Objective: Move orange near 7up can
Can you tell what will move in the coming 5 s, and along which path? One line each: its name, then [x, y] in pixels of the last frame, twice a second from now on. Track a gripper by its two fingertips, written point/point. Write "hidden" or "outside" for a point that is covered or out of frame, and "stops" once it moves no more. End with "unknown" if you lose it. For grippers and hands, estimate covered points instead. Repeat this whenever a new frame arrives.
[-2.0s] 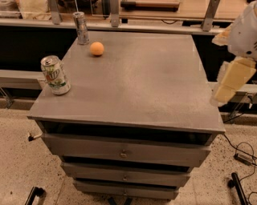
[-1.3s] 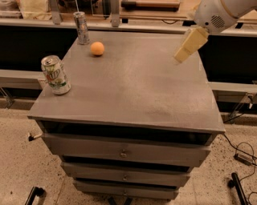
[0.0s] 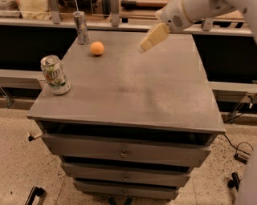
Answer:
robot gripper: [140, 50]/[156, 14] [122, 48]/[139, 16] [104, 46]/[122, 18] [94, 49]/[109, 24] [89, 52]/[103, 30] [88, 54]/[99, 35] [90, 52]/[96, 41] [91, 51]/[95, 42] [94, 49]/[98, 40] [95, 49]/[99, 39] [89, 55]/[92, 43]

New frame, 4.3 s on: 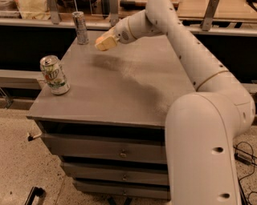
orange: [102, 44] [96, 48] [90, 53] [86, 58] [86, 62] [85, 66] [82, 70] [82, 71] [78, 74] [78, 74] [77, 72]
robot gripper: [97, 47]/[101, 38] [91, 53]/[94, 42] [86, 59]/[88, 46] [82, 64]/[83, 50] [82, 68]/[82, 54] [83, 73]/[81, 58] [80, 77]/[78, 62] [80, 78]/[77, 63] [76, 80]/[73, 65] [76, 81]/[73, 66] [74, 78]/[71, 64]

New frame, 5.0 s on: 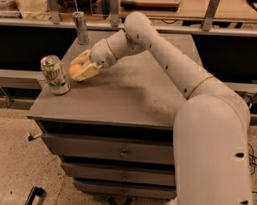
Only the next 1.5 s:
orange: [77, 72] [77, 75] [78, 77] [78, 77]
robot gripper: [74, 78]/[71, 64] [80, 87]/[73, 56] [82, 90]/[75, 53] [93, 88]/[89, 49]

